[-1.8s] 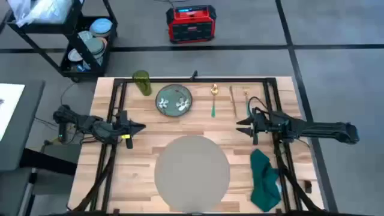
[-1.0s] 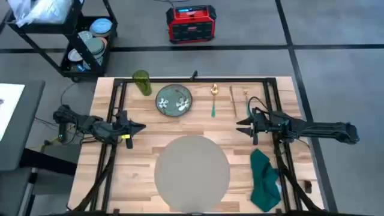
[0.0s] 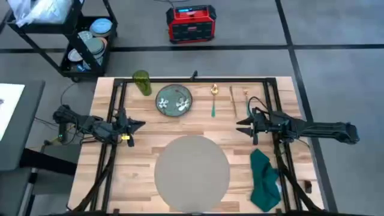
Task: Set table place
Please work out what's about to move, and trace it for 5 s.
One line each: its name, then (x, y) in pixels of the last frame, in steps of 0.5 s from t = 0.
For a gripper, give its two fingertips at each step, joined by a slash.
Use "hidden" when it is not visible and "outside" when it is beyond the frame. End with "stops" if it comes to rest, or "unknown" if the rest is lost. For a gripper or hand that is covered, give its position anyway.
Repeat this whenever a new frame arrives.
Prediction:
left gripper: (145, 122)/(145, 123) (144, 116)/(144, 118) (143, 112)/(143, 113) (142, 110)/(142, 112) (141, 104)/(141, 105) (144, 94)/(145, 95) (164, 102)/(166, 103) (166, 110)/(167, 111) stops
right gripper: (236, 123)/(236, 129) (236, 122)/(236, 128) (236, 120)/(236, 126) (240, 118)/(241, 125) (239, 112)/(238, 119) (235, 103)/(232, 109) (235, 121)/(231, 125) (255, 148)/(251, 151) (256, 153)/(251, 152) (257, 157)/(251, 153) (254, 156)/(251, 154)

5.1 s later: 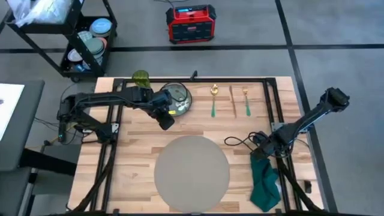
dark green cloth napkin: (265, 181) (263, 180) (244, 157) (222, 140) (219, 162) (221, 167) (206, 151) (197, 155) (195, 171) (194, 178) (193, 178)
left gripper: (165, 110)/(166, 111) (165, 110)/(166, 111) (165, 110)/(166, 111) (166, 110)/(168, 111) (166, 110)/(168, 111) (164, 111)/(165, 112) (160, 113)/(161, 115) (157, 115)/(157, 117) (156, 117)/(157, 119) (159, 124)/(160, 126) (159, 127)/(160, 129)
right gripper: (253, 156)/(251, 154) (248, 152)/(245, 150) (234, 134)/(232, 132) (229, 124)/(229, 125) (235, 138)/(236, 140) (225, 138)/(226, 140) (197, 130)/(198, 131) (183, 156)/(184, 157) (187, 176)/(190, 177) (199, 170)/(205, 171) (205, 164)/(212, 164)

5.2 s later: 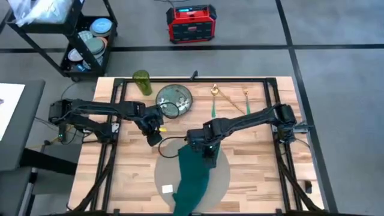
dark green cloth napkin: (193, 178) (193, 178) (194, 177) (195, 175) (191, 172) (192, 162) (192, 155) (189, 148) (185, 141) (183, 134) (182, 131)
left gripper: (158, 126)/(159, 128) (158, 126)/(159, 128) (158, 126)/(159, 128) (158, 126)/(159, 128) (158, 126)/(159, 128) (155, 128)/(155, 130) (161, 131)/(161, 135) (166, 132)/(165, 138) (170, 125)/(168, 134) (173, 118)/(170, 130) (174, 113)/(172, 125)
right gripper: (205, 163)/(213, 163) (205, 158)/(214, 158) (207, 156)/(211, 156) (208, 156)/(210, 156) (202, 145)/(205, 145) (201, 138)/(203, 138) (194, 131)/(197, 131) (187, 121)/(189, 121) (183, 113)/(185, 113) (180, 107)/(183, 108) (178, 104)/(181, 104)

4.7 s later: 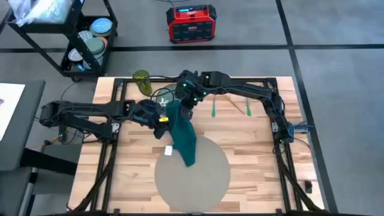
dark green cloth napkin: (182, 132) (181, 130) (181, 125) (181, 124) (182, 123) (188, 118) (192, 114) (191, 113) (190, 113) (190, 113) (187, 111)
left gripper: (173, 116)/(170, 129) (175, 110)/(173, 123) (181, 113)/(178, 125) (184, 116)/(181, 125) (177, 114)/(176, 122) (173, 106)/(171, 115) (179, 103)/(177, 114) (188, 105)/(185, 117) (195, 106)/(192, 118) (188, 105)/(187, 111) (180, 100)/(180, 102)
right gripper: (179, 105)/(182, 106) (178, 103)/(180, 103) (179, 97)/(181, 97) (180, 95)/(182, 96) (183, 95)/(186, 95) (190, 89)/(192, 90) (192, 85)/(194, 86) (191, 85)/(193, 86) (190, 85)/(192, 85) (190, 85)/(192, 85) (195, 85)/(197, 86)

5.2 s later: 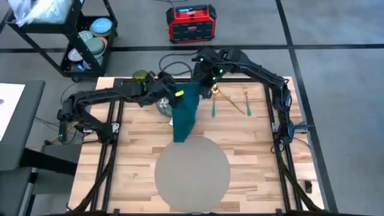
dark green cloth napkin: (185, 110) (192, 112) (199, 113) (200, 113) (198, 112) (197, 111) (197, 111) (197, 116) (205, 120) (197, 122) (191, 121)
left gripper: (178, 96)/(178, 98) (186, 103)/(185, 109) (195, 110)/(192, 119) (201, 112)/(197, 123) (201, 111)/(198, 122) (200, 111)/(198, 119) (196, 111)/(195, 115) (190, 112)/(189, 115) (179, 121)/(178, 124) (173, 118)/(170, 127) (181, 115)/(178, 126)
right gripper: (198, 85)/(200, 86) (200, 88)/(203, 89) (203, 91)/(205, 91) (200, 89)/(202, 90) (196, 86)/(199, 86) (195, 83)/(198, 83) (198, 83)/(200, 83) (203, 91)/(205, 91) (213, 106)/(215, 107) (195, 100)/(197, 100) (185, 96)/(187, 96)

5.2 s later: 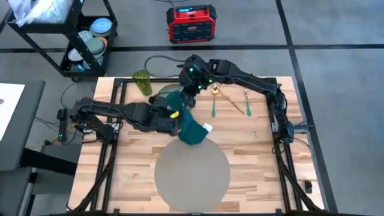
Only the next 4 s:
left gripper: (184, 113)/(181, 125) (188, 115)/(185, 127) (191, 115)/(187, 128) (191, 114)/(189, 126) (191, 113)/(190, 123) (191, 112)/(190, 122) (191, 111)/(190, 122) (193, 111)/(191, 122) (200, 112)/(196, 123)
right gripper: (181, 94)/(183, 95) (182, 90)/(185, 91) (181, 90)/(184, 91) (182, 89)/(185, 90) (184, 89)/(186, 89) (185, 89)/(187, 90) (186, 90)/(188, 91) stops

